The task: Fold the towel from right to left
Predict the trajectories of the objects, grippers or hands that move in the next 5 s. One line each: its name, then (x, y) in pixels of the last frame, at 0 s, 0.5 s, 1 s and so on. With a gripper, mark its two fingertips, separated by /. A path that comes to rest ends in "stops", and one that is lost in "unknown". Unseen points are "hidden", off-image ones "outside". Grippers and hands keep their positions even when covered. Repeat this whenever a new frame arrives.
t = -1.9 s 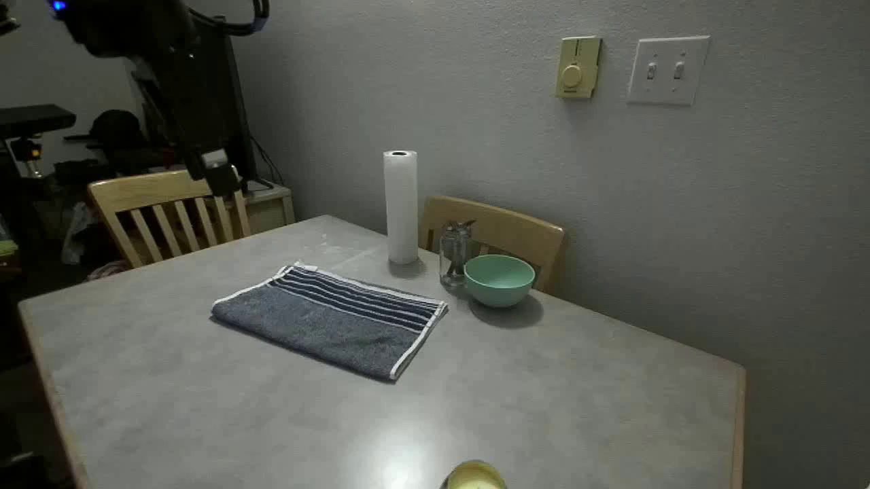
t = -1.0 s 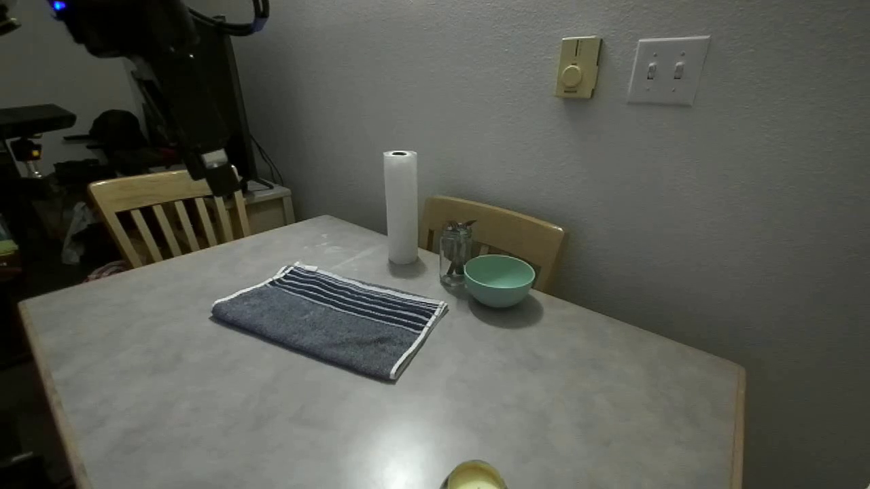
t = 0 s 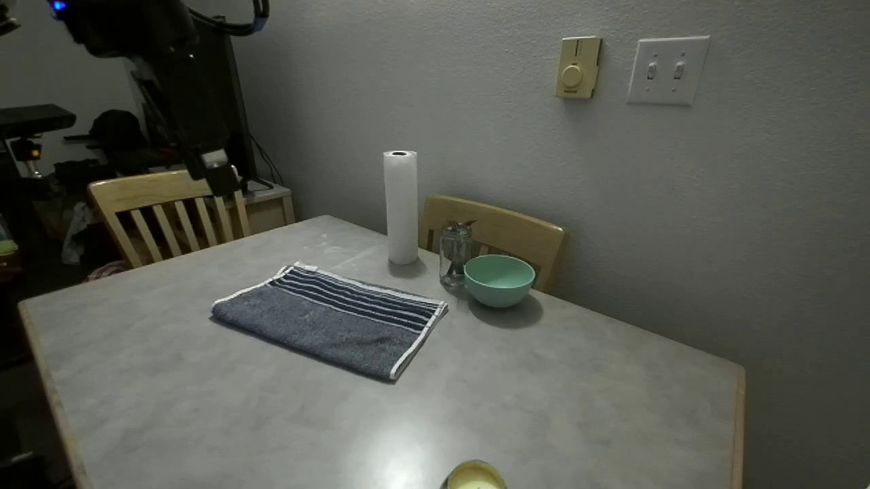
gripper: (232, 188)/(207, 176) (232, 188)/(207, 176) (232, 188)/(207, 176) (232, 188)/(207, 176) (239, 201)/(211, 183) (289, 262)/(249, 224) (308, 272)/(268, 235) (367, 271)/(322, 245) (397, 269)/(348, 251) (406, 273)/(357, 255) (421, 291)/(370, 278)

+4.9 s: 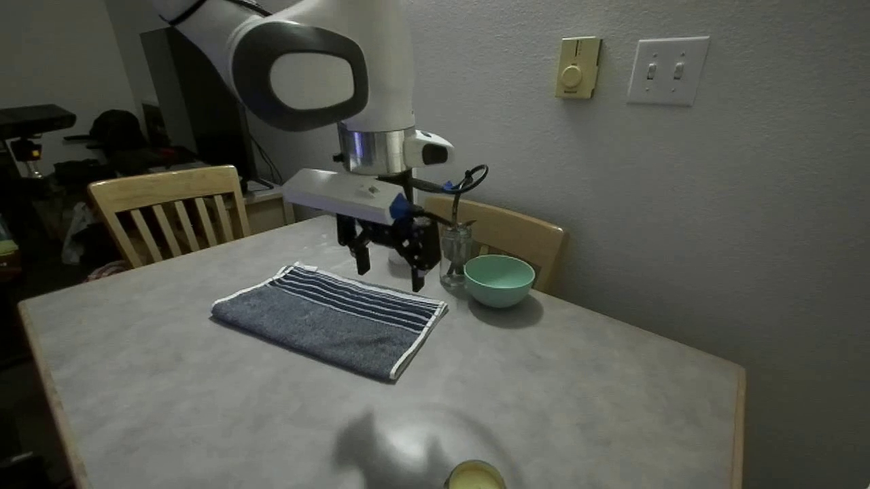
gripper: (418, 286)/(367, 272) (440, 303)/(388, 295) (441, 296)/(388, 292) (433, 305)/(384, 309) (438, 329)/(393, 335) (439, 336)/(393, 338) (439, 336)/(394, 330) (438, 336)/(394, 326) (433, 333)/(390, 322) (426, 331)/(400, 325) (415, 329)/(411, 328)

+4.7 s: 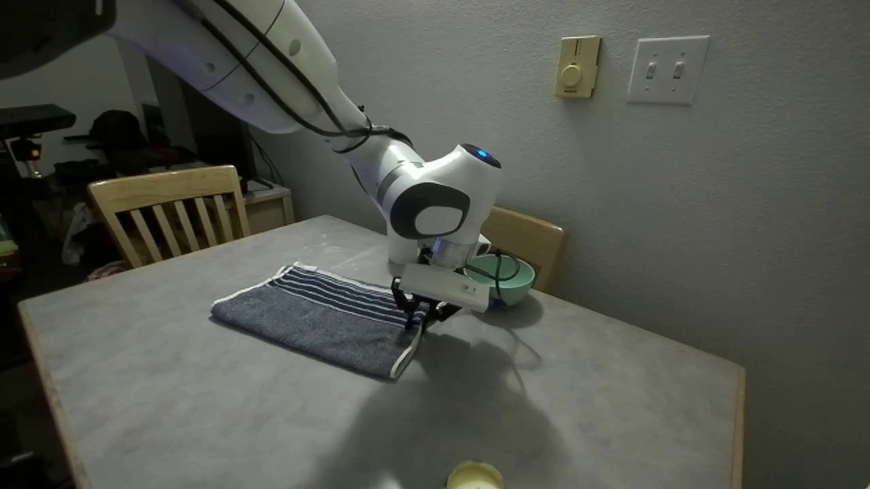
blue striped towel: (336, 318) (339, 320) (341, 322) (337, 313) (328, 296) (320, 289) (313, 285) (307, 283) (301, 287) (296, 292) (284, 293)
gripper: (422, 330)/(407, 327) (413, 330)/(410, 329) (422, 341)/(418, 339) (407, 282)/(404, 281) (367, 246)/(364, 245) (348, 231)/(345, 231) (332, 223)/(328, 223) (318, 223)/(314, 223) (307, 249)/(303, 248) (285, 257)/(281, 257) (285, 258)/(282, 257)

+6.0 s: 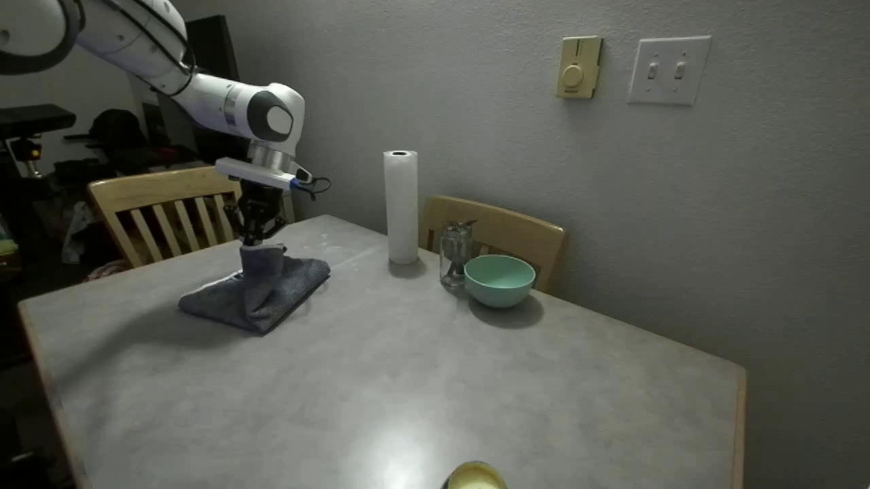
gripper: (251, 254)/(247, 253) (259, 256)/(239, 251) (271, 251)/(230, 240) (290, 256)/(250, 251) (306, 273)/(268, 271) (299, 282)/(259, 278) (289, 282)/(247, 275) (280, 283)/(254, 279) (267, 281)/(263, 281) (255, 269)/(252, 268) (251, 259)/(247, 259)

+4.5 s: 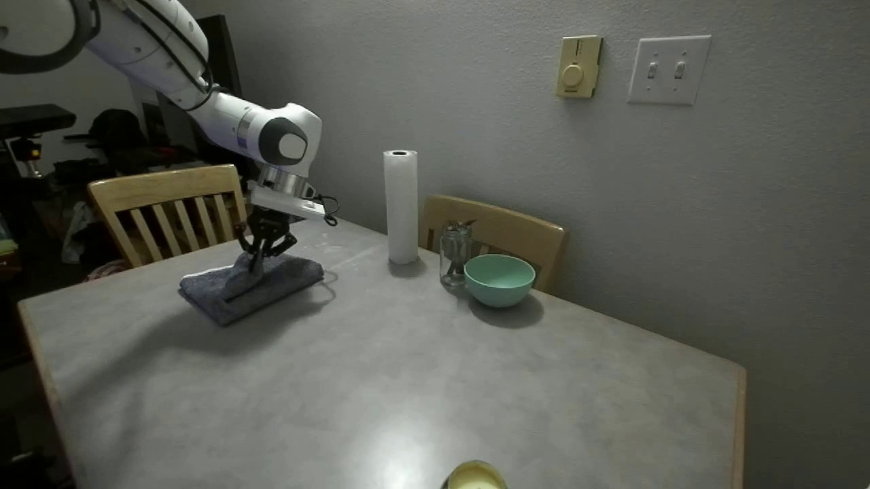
blue striped towel: (249, 288) (254, 281) (260, 274) stops
gripper: (257, 270)/(253, 269) (250, 260)/(246, 259) (263, 250)/(259, 250) (259, 240)/(255, 239) (245, 245)/(233, 242) (241, 250)/(209, 240) (263, 257)/(224, 248) (289, 253)/(249, 248) (283, 255)/(258, 251) (282, 252)/(280, 252) (273, 261)/(273, 261)

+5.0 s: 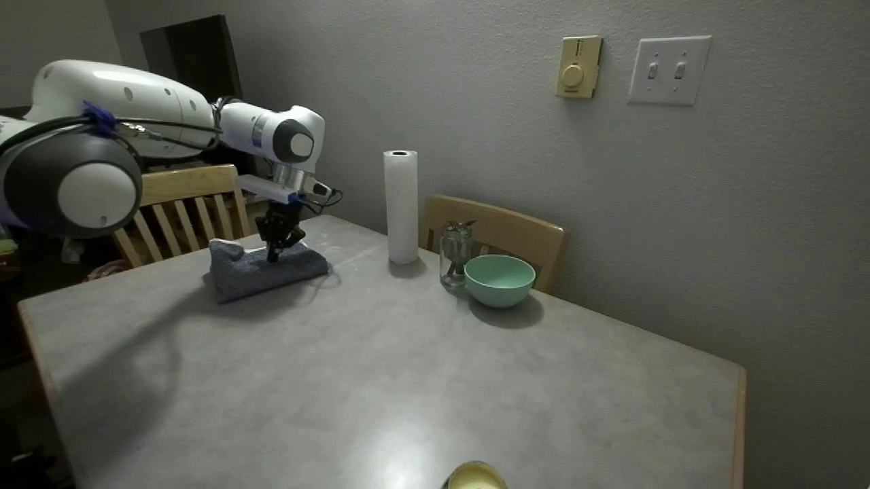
blue striped towel: (262, 270) (260, 277) (258, 283) (256, 289) (259, 292) (258, 291) (256, 285) (255, 284) (257, 291) stops
gripper: (273, 261)/(273, 261) (272, 268)/(272, 268) (267, 275)/(267, 274) (270, 287)/(269, 287) (287, 290)/(286, 290) (273, 284)/(273, 284) (259, 275)/(259, 275) (257, 268)/(257, 268) (250, 277)/(250, 277) (269, 283)/(269, 283) (281, 285)/(280, 285)

